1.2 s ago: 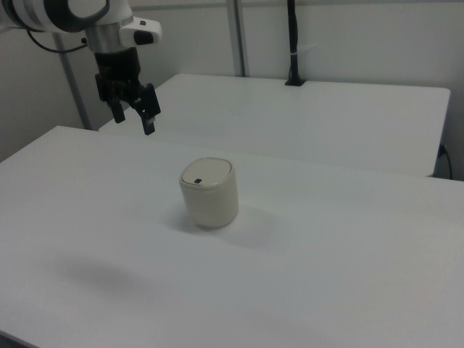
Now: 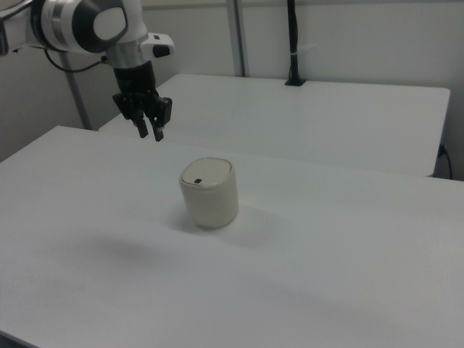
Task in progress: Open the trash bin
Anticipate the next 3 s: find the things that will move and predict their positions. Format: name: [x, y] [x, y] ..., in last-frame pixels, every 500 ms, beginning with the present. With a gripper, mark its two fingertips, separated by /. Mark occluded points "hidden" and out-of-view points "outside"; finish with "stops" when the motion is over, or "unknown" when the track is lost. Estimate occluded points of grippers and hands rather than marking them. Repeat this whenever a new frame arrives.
cream trash bin lid: [207, 171] [207, 171] [207, 171] [207, 171] [208, 161] [211, 150] [212, 144]
gripper: [161, 139]/[147, 136] [175, 141]/[175, 140] [189, 170]/[189, 170] [193, 180]/[193, 180] [194, 181]/[194, 181] [183, 161]/[178, 160] [164, 139]/[134, 134]

